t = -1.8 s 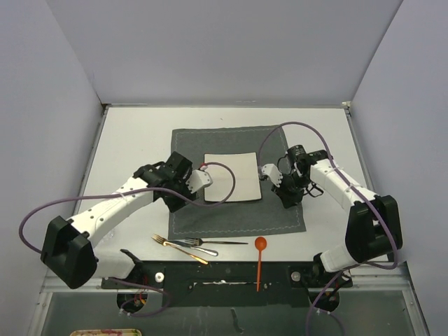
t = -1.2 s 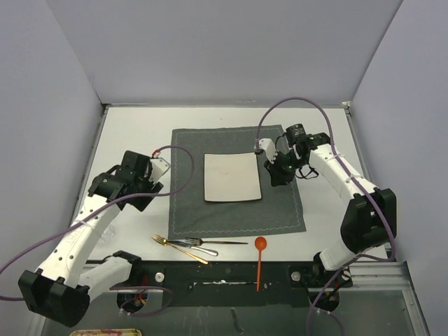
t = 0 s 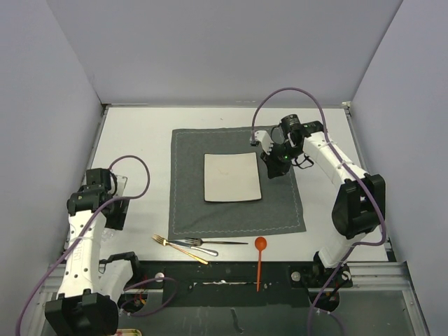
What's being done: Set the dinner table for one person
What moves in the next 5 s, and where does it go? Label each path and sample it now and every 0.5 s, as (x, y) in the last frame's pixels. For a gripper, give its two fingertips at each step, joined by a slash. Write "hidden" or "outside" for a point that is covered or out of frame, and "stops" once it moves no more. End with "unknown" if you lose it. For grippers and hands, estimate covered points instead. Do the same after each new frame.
clear plastic cup: (106, 232) (106, 232) (106, 232) (106, 232) (105, 230) (102, 213) (117, 174) (166, 152) (204, 151) (230, 163) (245, 170)
robot's left gripper: (98, 224)/(117, 227) (98, 224)/(116, 227) (101, 223)/(114, 226) (105, 225)/(112, 226) (107, 228)/(110, 229) (104, 213)/(106, 214) (118, 176)/(120, 177) (163, 149)/(165, 151) (198, 151)/(199, 153) (233, 169)/(232, 171) (239, 179)/(238, 181)
robot's right gripper: (269, 177)/(269, 176) (269, 175)/(269, 174) (269, 176)/(270, 175) (269, 176)/(270, 175) (270, 177)/(270, 176) (269, 177)/(269, 176) (270, 181)/(271, 180) (281, 176)/(282, 175) (298, 168)/(299, 167) (306, 160)/(307, 159) (304, 158)/(305, 157)

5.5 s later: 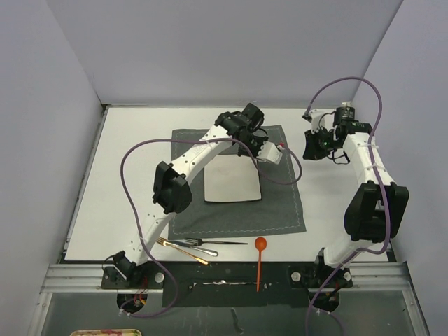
clear plastic cup: (254, 158) (254, 164) (260, 169) (268, 175) (271, 176) stops
robot's left gripper: (257, 155)/(256, 157) (251, 162)/(250, 164) (257, 170)/(256, 171) (265, 183)/(264, 184) (267, 180)/(264, 183) (270, 174)/(263, 182) (270, 157)/(263, 169) (240, 133)/(237, 147) (159, 136)/(169, 147) (130, 149)/(143, 153) (130, 157)/(143, 159)
robot's right gripper: (304, 157)/(305, 157) (302, 158)/(303, 158) (302, 159)/(303, 158) (302, 157)/(303, 156) (301, 156)/(302, 156) (301, 156)/(302, 155) (288, 163)/(293, 160) (290, 167)/(297, 163) (287, 168)/(293, 165) (282, 170)/(288, 166) (282, 172)/(289, 168)

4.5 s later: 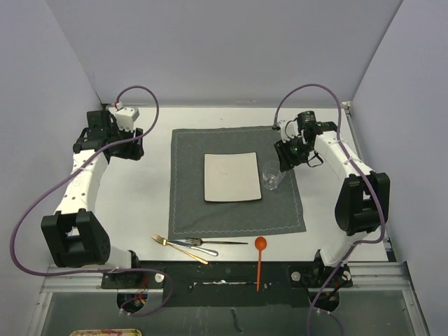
clear plastic cup: (273, 175) (273, 175) (273, 175) (273, 174) (272, 161) (271, 143) (271, 134) (269, 135) (269, 136) stops
robot's left gripper: (130, 149)/(144, 153) (130, 158)/(144, 160) (129, 161)/(143, 163) (130, 163)/(144, 165) (131, 163)/(144, 165) (131, 163)/(145, 165) (132, 163)/(146, 166) (135, 165)/(148, 168) (139, 167)/(152, 170) (140, 168)/(153, 172) (142, 169)/(154, 173)
robot's right gripper: (282, 170)/(288, 167) (283, 172)/(289, 168) (280, 173)/(285, 170) (281, 170)/(282, 170) (277, 155)/(278, 154) (278, 135)/(279, 134) (279, 126)/(280, 125) (276, 129)/(277, 128) (275, 131)/(276, 130) stops

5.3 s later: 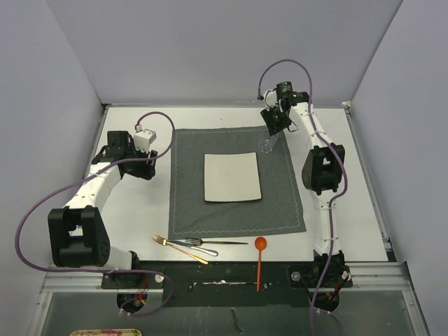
robot's left gripper: (142, 168)/(155, 173) (143, 168)/(156, 173) (145, 169)/(158, 174) (148, 167)/(160, 174) (155, 173)/(167, 179) (168, 186)/(175, 195) (177, 201)/(182, 212) (161, 196)/(169, 205) (151, 193)/(161, 201) stops
robot's right gripper: (271, 135)/(276, 132) (270, 134)/(275, 130) (271, 133)/(277, 129) (272, 122)/(280, 117) (269, 164)/(273, 160) (273, 207)/(276, 201) (273, 215)/(275, 208) (266, 219)/(267, 212) (261, 227)/(261, 220) (256, 228)/(256, 220) (254, 228)/(254, 220)

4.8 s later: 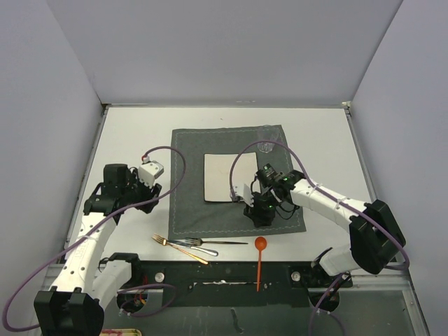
dark metal fork: (216, 242) (216, 242) (216, 242) (216, 242) (216, 242) (216, 243) (215, 245) (215, 244) (211, 241) (206, 230) (202, 213)
robot's left gripper: (148, 193)/(158, 201) (146, 193)/(157, 201) (138, 190)/(150, 197) (123, 183)/(136, 188) (106, 173)/(121, 176) (105, 171)/(120, 174) (105, 169)/(120, 173) (105, 167)/(120, 171) (107, 169)/(122, 173) (109, 168)/(124, 172) (111, 169)/(126, 174)
robot's right gripper: (255, 226)/(256, 219) (251, 233)/(250, 225) (242, 241)/(240, 233) (231, 248)/(229, 241) (224, 248)/(221, 241) (221, 248)/(219, 242) (219, 248)/(218, 243) (218, 246)/(218, 244) (216, 244)/(216, 242) (213, 236)/(212, 233) (209, 225)/(209, 223)

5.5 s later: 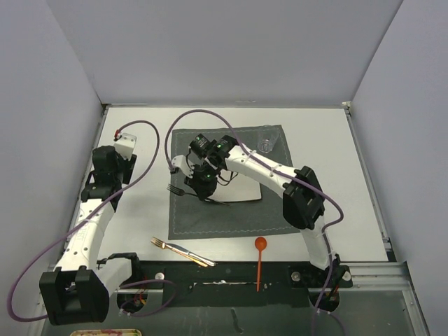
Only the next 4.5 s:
dark metal fork: (197, 195) (196, 190) (194, 185) (188, 164) (190, 161) (192, 162) (196, 168) (198, 174) (197, 177) (196, 180)
robot's right gripper: (200, 199)/(201, 198) (198, 195)/(198, 193) (196, 190)/(197, 189) (187, 167)/(189, 166) (197, 158)/(200, 157) (197, 166)/(200, 166) (196, 175)/(198, 174) (197, 179)/(199, 179) (195, 182)/(197, 182) (195, 186)/(197, 186)

